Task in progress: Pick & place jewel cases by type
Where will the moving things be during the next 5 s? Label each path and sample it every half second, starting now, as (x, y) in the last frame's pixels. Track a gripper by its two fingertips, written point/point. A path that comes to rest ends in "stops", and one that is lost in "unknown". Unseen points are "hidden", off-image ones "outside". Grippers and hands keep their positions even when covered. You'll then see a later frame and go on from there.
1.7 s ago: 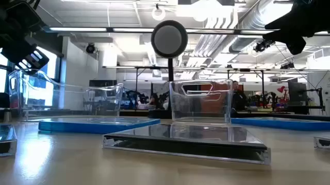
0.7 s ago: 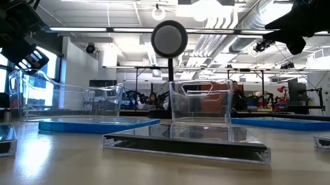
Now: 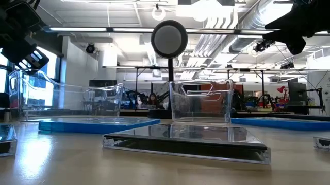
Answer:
robot's left gripper: (19, 30)/outside (18, 30)/outside (18, 30)/outside (18, 30)/outside (18, 30)/outside (19, 30)/outside (19, 30)/outside (16, 24)/outside (25, 12)/outside (42, 18)/(27, 1) (65, 31)/(58, 18)

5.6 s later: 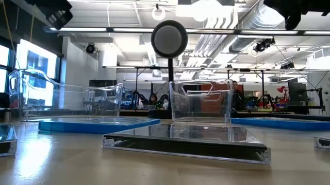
blue translucent disc case: (100, 124) (100, 124) (100, 124) (100, 124) (100, 124) (100, 124) (100, 124) (100, 124) (103, 124) (106, 124) (106, 125)
robot's left gripper: outside outside outside (19, 14)/(17, 13) (34, 37)/(33, 36) (44, 67)/(45, 63) (60, 90)/(68, 86) (57, 93)/(67, 89) (57, 111)/(70, 107) (63, 112)/(75, 107) (64, 112)/(74, 108)
robot's right gripper: outside/(263, 2) outside/(222, 8) (197, 18)/(192, 24) (184, 56)/(177, 59) (155, 57)/(150, 57) (152, 99)/(145, 92) (153, 102)/(146, 96) (156, 105)/(147, 97) (157, 107)/(148, 99) (166, 122)/(158, 114) (163, 114)/(157, 110)

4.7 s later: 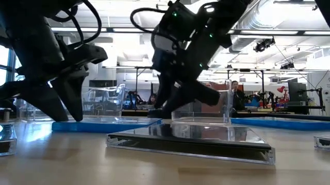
blue translucent disc case: (106, 124) (106, 125) (104, 126) (101, 127) (98, 129) (87, 130) (80, 131) (80, 131) (80, 131) (80, 131) (85, 129)
clear and black CD jewel case: (191, 142) (194, 142) (201, 143) (209, 144) (218, 145) stops
robot's left gripper: (63, 112)/(75, 107) (64, 112)/(74, 108) (52, 114)/(58, 111) (62, 105)/(61, 102) (64, 104)/(64, 101) (54, 104)/(51, 99) (40, 85)/(25, 72) (31, 90)/(26, 69) (17, 99)/outside (6, 126)/outside (24, 124)/(16, 125)
robot's right gripper: (161, 114)/(156, 107) (165, 117)/(158, 112) (172, 120)/(163, 113) (165, 117)/(158, 111) (177, 124)/(168, 120) (176, 132)/(167, 127) (176, 132)/(167, 128) (170, 130)/(161, 125) (168, 129)/(159, 124) (165, 127)/(157, 123) (159, 124)/(154, 120)

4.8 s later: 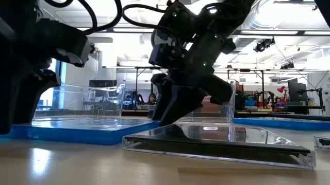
blue translucent disc case: (81, 130) (91, 128) (93, 127) (100, 118) (107, 109) (113, 107) (118, 104) (127, 92) (134, 87) stops
robot's left gripper: (20, 125)/(2, 126) (30, 123)/(25, 124) (39, 111)/(36, 112) (47, 99)/(45, 100) (58, 81)/(56, 81) (69, 79)/(67, 79) (86, 73)/(86, 74) (106, 58)/(106, 60) (124, 56)/(122, 59) (126, 52)/(122, 59) (124, 46)/(119, 54)
robot's right gripper: (159, 124)/(152, 120) (157, 123)/(154, 120) (157, 122)/(155, 120) (160, 123)/(159, 121) (162, 124)/(158, 118) (158, 123)/(153, 115) (157, 122)/(152, 115) (157, 121)/(153, 113) (143, 111)/(139, 104) (143, 110)/(140, 103) (137, 104)/(135, 96)

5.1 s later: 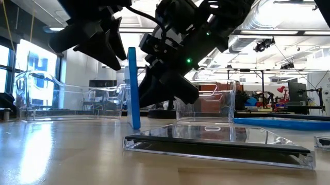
blue translucent disc case: (133, 89) (127, 90) (122, 91) (124, 91) (114, 68) (104, 44) (105, 47) (93, 60) (62, 79) (64, 92) (65, 105)
robot's left gripper: (124, 46)/(119, 54) (126, 43)/(120, 52) (122, 49)/(109, 58) (114, 55)/(112, 56) (114, 44)/(113, 45) (107, 5)/(107, 6) (114, 13)/(114, 13) (105, 30)/(105, 30) (74, 54)/(75, 54) (77, 71)/(80, 74) (94, 74)/(98, 75)
robot's right gripper: (136, 103)/(134, 96) (134, 100)/(132, 92) (127, 92)/(125, 85) (128, 92)/(127, 84) (146, 66)/(146, 57) (175, 8)/(176, 7) outside/(178, 4) (180, 15)/(179, 19) stops

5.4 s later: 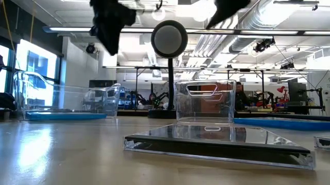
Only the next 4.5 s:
blue translucent disc case: (286, 123) (286, 124) (286, 124) (284, 125) (279, 126) (273, 128) (273, 128) (273, 128) (269, 128) (267, 128)
clear and black CD jewel case: (218, 145) (218, 145) (218, 145) (218, 145) (217, 145) (217, 145) (217, 145) (217, 145) (206, 147) (200, 147)
robot's left gripper: (112, 47)/(115, 45) (144, 38)/(146, 36) (138, 51)/(140, 50) (138, 52)/(139, 51) (153, 49)/(154, 44) (183, 86)/(188, 80) (162, 92)/(167, 87) (189, 79)/(193, 70) (182, 98)/(188, 89) (187, 113)/(194, 104)
robot's right gripper: (208, 26)/(206, 29) (267, 89)/(267, 87) (289, 119)/(288, 116) (288, 121)/(283, 122) (274, 76)/(265, 93) (314, 91)/(303, 97) outside outside/(329, 110) (324, 127)/(325, 131) (319, 119)/(323, 125)

